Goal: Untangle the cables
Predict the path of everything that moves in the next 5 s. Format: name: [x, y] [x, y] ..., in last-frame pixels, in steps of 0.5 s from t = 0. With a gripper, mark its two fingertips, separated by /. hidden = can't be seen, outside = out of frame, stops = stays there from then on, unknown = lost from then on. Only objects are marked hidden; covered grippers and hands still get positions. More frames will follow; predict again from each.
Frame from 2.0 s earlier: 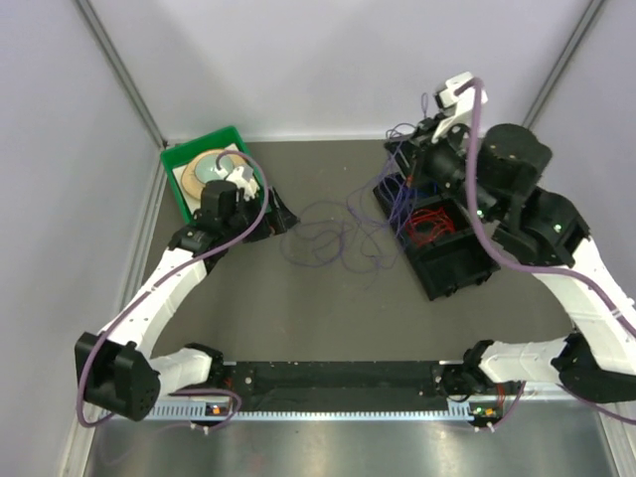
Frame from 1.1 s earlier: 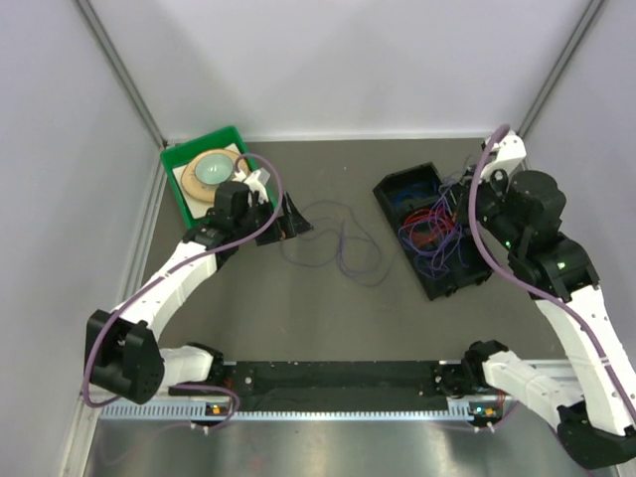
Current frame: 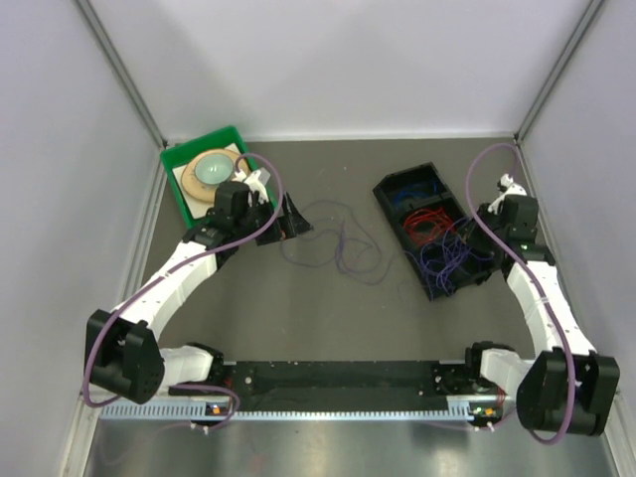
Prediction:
purple cable: [407, 256] [404, 259] [402, 260] [403, 260] [405, 260] [406, 260] [412, 259] [423, 257] [428, 262] [429, 266] [429, 267]
robot's left gripper: [287, 234]/[312, 228] [287, 235]/[312, 228] [290, 236]/[315, 229] [298, 243]/[330, 242] [332, 238]/[362, 241] [339, 242]/[347, 242] [341, 238]/[341, 238] [416, 220]/[416, 220] [452, 240]/[452, 240] [455, 260]/[455, 260] [446, 267]/[457, 271]
robot's right gripper: [460, 231]/[461, 232] [458, 247]/[459, 247] [454, 239]/[474, 248] [460, 225]/[487, 235] [462, 217]/[491, 226] [460, 219]/[490, 228] [462, 218]/[492, 227] [485, 210]/[516, 223] [501, 202]/[530, 218] [507, 201]/[537, 218] [499, 204]/[528, 220]

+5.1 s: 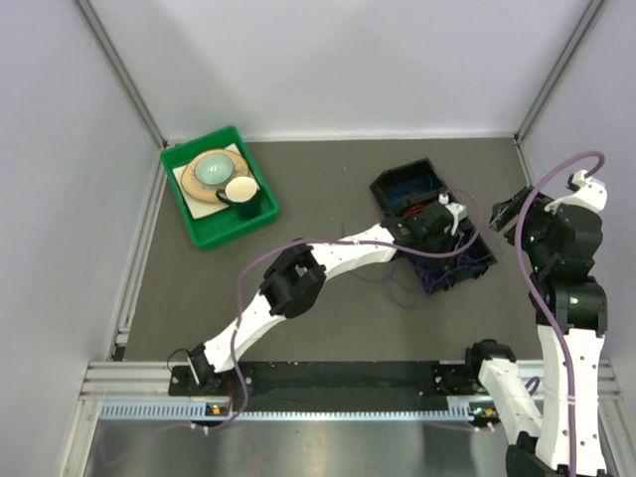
purple cable: [429, 267] [429, 267] [429, 267] [427, 268] [427, 267] [427, 265] [424, 255] stops
robot's left gripper: [444, 265]/[456, 270] [442, 243]/[461, 253] [362, 231]/[387, 236] [290, 222]/[313, 215] [292, 226]/[314, 219] [294, 225]/[316, 218] [328, 245]/[349, 242] [356, 243]/[379, 244] [368, 223]/[389, 229] [379, 227]/[379, 227] [412, 218]/[412, 218]
robot's right gripper: [498, 205]/[528, 220] [493, 204]/[524, 220] [456, 231]/[487, 240] [384, 279]/[414, 269] [376, 283]/[396, 273] [390, 264]/[390, 263] [441, 215]/[442, 215] [442, 246]/[442, 246] [441, 243]/[442, 243] [443, 240]/[444, 240] [460, 234]/[461, 234]

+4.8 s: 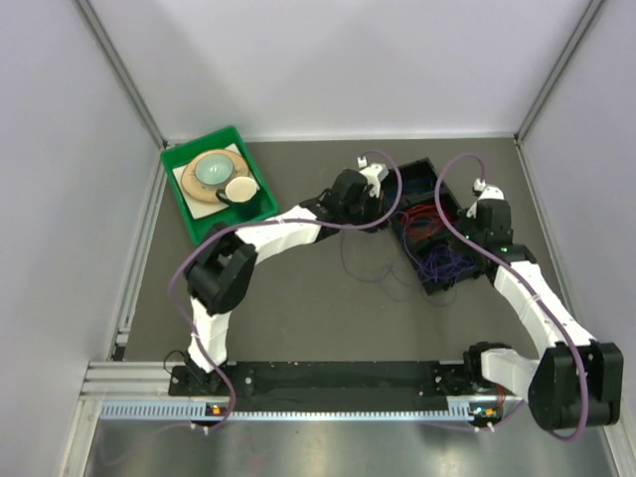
purple cable: [423, 258] [428, 261] [433, 264] [437, 266] [438, 266] [439, 263] [439, 262] [439, 261] [439, 260] [441, 258] [443, 266]
robot's left gripper: [389, 226]/[389, 226] [442, 237]/[442, 237] [444, 250]/[444, 250] [455, 254]/[455, 254] [445, 253]/[454, 256] [426, 234]/[441, 239] [389, 229]/[407, 232] [398, 246]/[413, 247] [409, 245]/[409, 245] [440, 226]/[440, 226] [450, 265]/[450, 265]
robot's right gripper: [451, 237]/[452, 237] [466, 234]/[467, 234] [455, 232]/[473, 240] [477, 224]/[497, 234] [475, 226]/[494, 235] [473, 225]/[491, 234] [471, 224]/[489, 233] [470, 224]/[487, 233] [470, 223]/[487, 232] [470, 223]/[487, 232] [481, 226]/[484, 228]

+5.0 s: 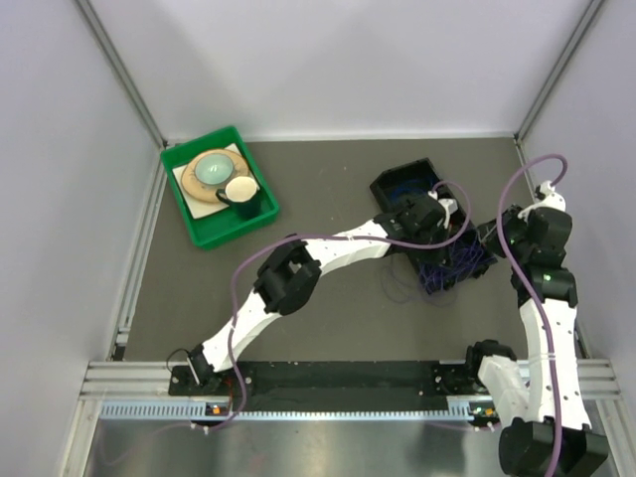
purple cable: [443, 266] [437, 263] [424, 256] [411, 248] [410, 249] [407, 249] stops
black three-compartment bin: [432, 226] [429, 223] [419, 216] [410, 209] stops
red cable: hidden [423, 217] [416, 210] [409, 203] stops
blue cable: [410, 189] [409, 187] [406, 181] [402, 175] stops
robot's left gripper: [450, 265]/[450, 265] [444, 262]/[444, 262] [424, 264]/[424, 264] [408, 250]/[408, 250] [407, 251]/[409, 252] [399, 249]/[405, 252] [393, 240]/[405, 245] [392, 218]/[411, 226] [328, 234]/[353, 238] [338, 248]/[359, 250] [349, 250]/[360, 253]
robot's right gripper: [481, 226]/[484, 228] [487, 231]/[488, 232] [499, 235]/[511, 252] [472, 249]/[483, 265] [468, 254]/[475, 270] [471, 242]/[477, 260] [459, 253]/[459, 253] [458, 219]/[459, 220] [423, 236]/[423, 237] stops

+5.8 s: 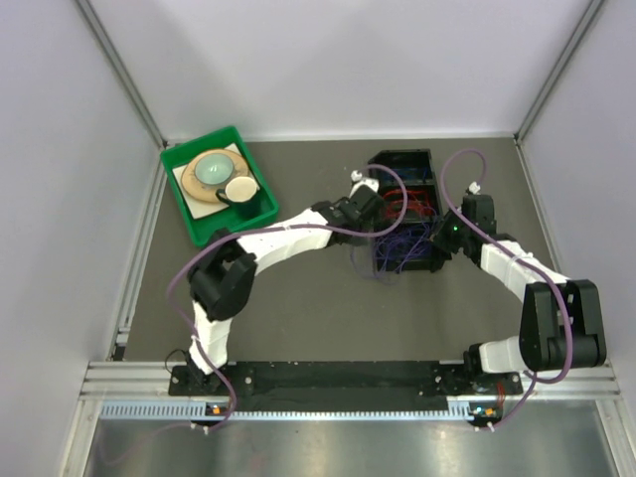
robot's left gripper: [356, 238]/[356, 238] [410, 220]/[410, 220] [410, 244]/[410, 244] [402, 238]/[412, 240] [388, 214]/[411, 218] [336, 202]/[361, 201] [247, 208]/[271, 196] [242, 212]/[265, 200] stops
robot's right gripper: [424, 237]/[425, 237] [422, 233]/[423, 234] [421, 232]/[425, 235] [425, 227]/[439, 236] [423, 223]/[447, 233] [391, 239]/[424, 232] [366, 269]/[390, 249] [363, 265]/[379, 245] [366, 256]/[376, 243] [372, 244]/[373, 244] [388, 213]/[389, 212]

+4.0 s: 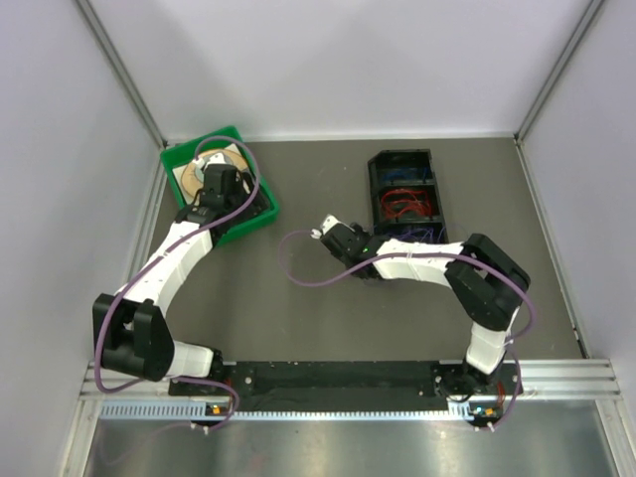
purple cable: [400, 250] [400, 250] [399, 249] [398, 249] [397, 250] [398, 250] [400, 250] [405, 249] [408, 249] [414, 251] [419, 251]
robot's left gripper: [242, 214]/[265, 202] [243, 214]/[266, 202] [244, 214]/[266, 202] [247, 215]/[269, 204] [251, 216]/[273, 205] [318, 245]/[341, 243] [361, 253]/[379, 250] [382, 252]/[382, 252] [394, 237]/[394, 237] [413, 233]/[413, 233] [420, 252]/[420, 252]
robot's right gripper: [366, 256]/[376, 243] [372, 245]/[372, 244] [385, 214]/[386, 214] [422, 242]/[423, 242] [413, 246]/[414, 246] [411, 248]/[411, 248] [409, 248]/[410, 248] [411, 248]/[411, 248] [406, 244]/[415, 245] [418, 233]/[445, 239] [437, 227]/[465, 236]

